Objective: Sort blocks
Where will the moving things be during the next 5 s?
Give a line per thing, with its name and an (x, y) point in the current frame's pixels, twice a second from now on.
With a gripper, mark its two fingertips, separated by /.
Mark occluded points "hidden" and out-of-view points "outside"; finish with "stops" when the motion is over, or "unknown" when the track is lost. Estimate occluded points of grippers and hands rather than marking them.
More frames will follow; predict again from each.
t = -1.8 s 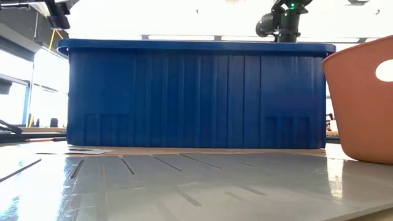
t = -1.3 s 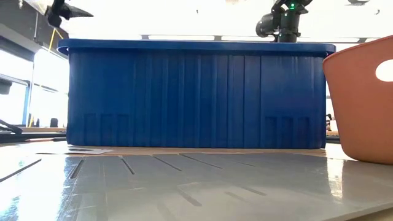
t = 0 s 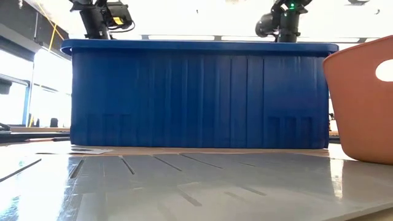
blue plastic bin: (200, 94) (198, 89) (196, 83) (197, 91) (198, 98) (198, 103) stops
left gripper: (101, 66)/(108, 65) (114, 61)/(121, 60) (128, 56)/(134, 56) (131, 65)/(136, 64) (133, 73)/(139, 72) (134, 79)/(139, 78) (132, 83)/(138, 83) (130, 71)/(138, 71) (133, 64)/(139, 62) (149, 38)/(153, 33) (144, 26)/(151, 20)
right gripper: (281, 68)/(289, 68) (272, 62)/(279, 62) (263, 56)/(270, 56) (261, 63)/(267, 63) (258, 70)/(264, 71) (256, 77)/(263, 77) (255, 83)/(262, 83) (255, 64)/(263, 66) (253, 14)/(259, 25) outside outside

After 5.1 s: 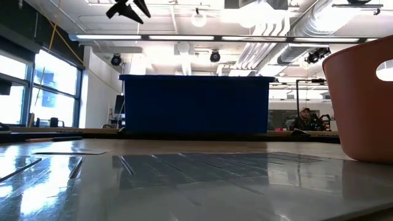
left gripper: (143, 24)/(150, 18) (144, 23)/(152, 17) (146, 23)/(153, 16) (148, 22)/(154, 15) (151, 21)/(155, 13) (165, 14)/(166, 3) outside outside outside outside (103, 33)/(101, 25)
right gripper: outside outside (325, 60)/(334, 64) (318, 60)/(325, 63) (311, 60)/(316, 61) (306, 60)/(311, 61) stops

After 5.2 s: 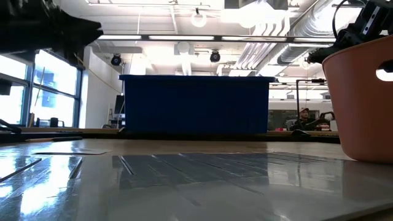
left gripper: (103, 33)/(101, 25) (101, 46)/(97, 39) (100, 54)/(95, 47) stops

